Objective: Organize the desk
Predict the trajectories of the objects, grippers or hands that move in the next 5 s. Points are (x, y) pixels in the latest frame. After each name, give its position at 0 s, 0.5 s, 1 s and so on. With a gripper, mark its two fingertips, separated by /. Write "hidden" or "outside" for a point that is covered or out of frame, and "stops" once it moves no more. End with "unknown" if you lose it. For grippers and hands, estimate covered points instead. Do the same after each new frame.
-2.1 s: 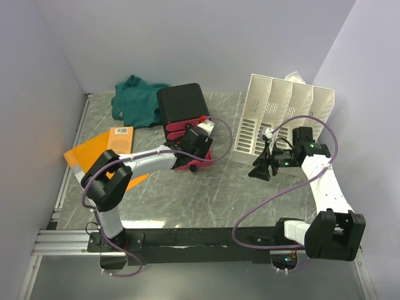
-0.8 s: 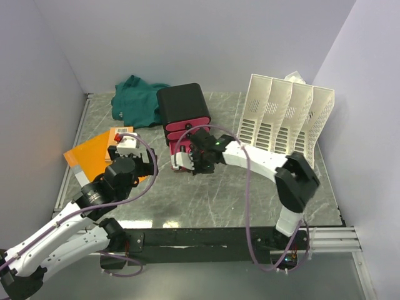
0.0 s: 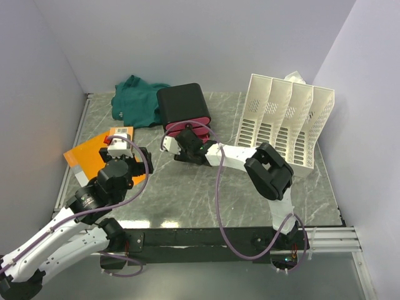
orange paperback book: (119, 144) (119, 144) (119, 144) (119, 144) (119, 144) (119, 144) (119, 144) (119, 144) (122, 144) (131, 140) (135, 141)
robot's left gripper: (125, 153)/(150, 152) (124, 153)/(149, 152) (124, 153)/(148, 152) (121, 153)/(146, 151) (121, 153)/(146, 151) (123, 150)/(146, 146) (110, 153)/(125, 140) (104, 142)/(121, 132) (109, 151)/(125, 143) (122, 146)/(122, 146) (125, 155)/(134, 149)
robot's right gripper: (192, 155)/(195, 143) (186, 157)/(192, 139) (186, 154)/(186, 151) (186, 150)/(186, 150) (181, 148)/(182, 143) (202, 148)/(204, 134) (232, 157)/(242, 139) (234, 167)/(240, 151) stops

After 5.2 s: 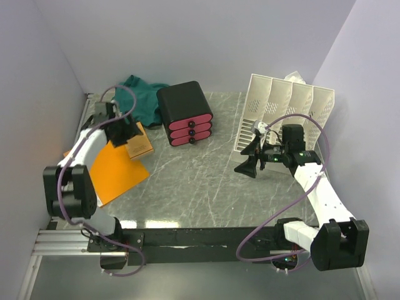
orange paperback book: (136, 141) (136, 142) (135, 142) (129, 147) (140, 160) (156, 167) (165, 164) (177, 164) (207, 159) (213, 164) (211, 172)
robot's left gripper: (128, 142)/(142, 134) (132, 138)/(146, 133) (133, 140)/(146, 137) (136, 139)/(136, 139) (136, 151)/(136, 151) (148, 162)/(148, 162) (156, 160)/(156, 160) (158, 163)/(166, 156) (167, 152)/(173, 155) (198, 161)/(200, 171) (198, 166)/(199, 169)
robot's right gripper: (234, 168)/(240, 153) (236, 167)/(242, 152) (236, 167)/(242, 152) (236, 167)/(242, 152) (232, 171)/(237, 157) (187, 172)/(194, 157) (167, 164)/(181, 156) (175, 162)/(175, 162) (214, 154)/(214, 154) (218, 161)/(218, 161) (221, 168)/(221, 151)

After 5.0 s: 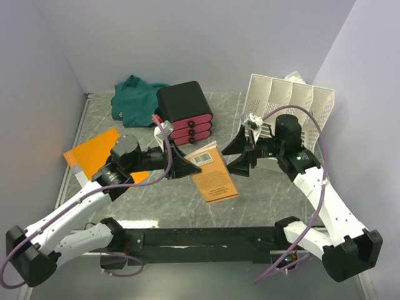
orange paperback book: (212, 172) (194, 179) (201, 186) (214, 179) (250, 151) (299, 128) (319, 127) (305, 133) (304, 139) stops
robot's left gripper: (199, 166)/(200, 168) (185, 175)/(186, 178) (194, 181)/(195, 184) (198, 179)/(199, 183) (164, 148)/(182, 164) (149, 158)/(169, 171) (148, 158)/(169, 170) (148, 158)/(168, 170) (147, 159)/(168, 169) (144, 161)/(165, 161) (102, 168)/(115, 151)
robot's right gripper: (221, 169)/(220, 153) (224, 185)/(223, 162) (211, 176)/(210, 155) (207, 179)/(207, 177) (252, 150)/(255, 147) (306, 116)/(311, 117) (322, 119)/(327, 121) (305, 126)/(309, 127) (293, 129)/(314, 130) (254, 154)/(268, 143) (247, 171)/(257, 159)

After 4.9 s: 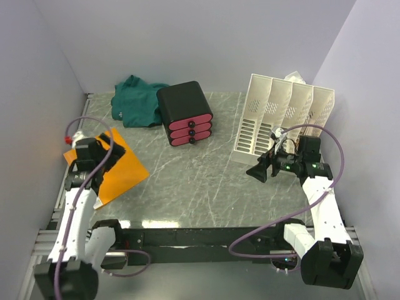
orange folder: (106, 166) (106, 166) (106, 166) (110, 156) (116, 147) (116, 146) (117, 142) (118, 143) (120, 144) (123, 144) (120, 151)
robot's left gripper: (108, 163)/(123, 148) (87, 192)/(96, 171) (86, 198)/(94, 179) (97, 187)/(104, 170) (115, 176)/(120, 158) (119, 174)/(122, 165) (120, 166)/(120, 166) (120, 163)/(120, 163) (124, 166)/(124, 166) (125, 168)/(125, 168) (123, 173)/(125, 163)
robot's right gripper: (247, 171)/(257, 159) (247, 171)/(257, 159) (246, 172)/(256, 160) (246, 172)/(256, 161) (247, 172)/(257, 161) (247, 173)/(257, 161) (247, 173)/(257, 162) (235, 184)/(240, 167) (165, 178)/(166, 156) (136, 176)/(139, 156) (137, 170)/(137, 170)

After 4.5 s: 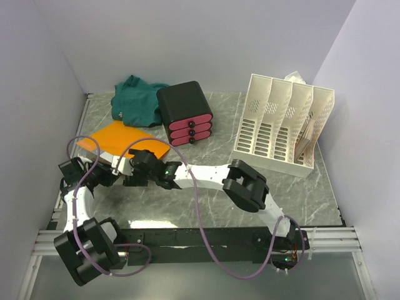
orange folder: (123, 144) (120, 151) (117, 159) (123, 154) (139, 117) (188, 127) (205, 139) (222, 150) (237, 145) (292, 107) (305, 103)
robot's left gripper: (125, 168)/(125, 168) (123, 173)/(125, 163) (115, 177)/(119, 161) (116, 159)/(116, 157) (131, 126)/(133, 126) (182, 137)/(183, 138) (207, 146)/(208, 148) (206, 156)/(207, 158) (201, 142)/(209, 153) (127, 142)/(149, 149) (125, 156)/(146, 159)
robot's right gripper: (136, 176)/(139, 156) (137, 170)/(137, 170) (139, 176)/(139, 176) (159, 207)/(155, 183) (220, 151)/(227, 128) (240, 128)/(252, 114) (244, 128)/(257, 119) (241, 144)/(244, 133) (251, 144)/(251, 144) (297, 112)/(297, 112) (313, 110)/(313, 110)

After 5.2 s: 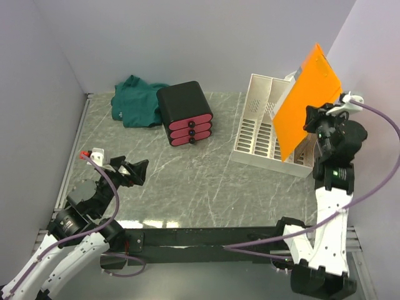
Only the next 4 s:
orange folder: (306, 103) (293, 105) (284, 108) (281, 109) (275, 115) stops
robot's left gripper: (125, 156)/(147, 159) (125, 156)/(147, 159) (126, 156)/(148, 159) (126, 156)/(148, 159) (126, 156)/(148, 159) (127, 160)/(149, 160) (118, 152)/(140, 149) (119, 150)/(140, 147) unknown
robot's right gripper: (309, 106)/(309, 106) (292, 104)/(292, 104) (285, 113)/(285, 113) (281, 118)/(281, 118) (271, 120)/(292, 118) (274, 132)/(298, 126) (291, 136)/(319, 136) (302, 135)/(330, 141) unknown

